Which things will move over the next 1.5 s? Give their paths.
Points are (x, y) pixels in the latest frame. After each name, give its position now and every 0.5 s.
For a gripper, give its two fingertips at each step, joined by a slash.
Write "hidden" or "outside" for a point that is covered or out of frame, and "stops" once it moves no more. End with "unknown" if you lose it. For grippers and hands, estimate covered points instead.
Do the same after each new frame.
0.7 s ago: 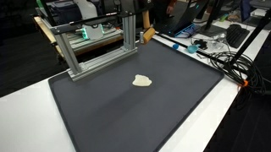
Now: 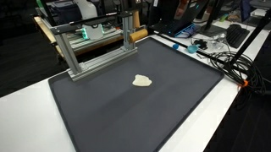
wooden dough roller: (137, 28) (134, 28) (125, 29) (119, 29)
gripper: (130, 2)/(138, 1) (128, 2)/(136, 1) (117, 7)/(124, 6) (111, 5)/(119, 4)

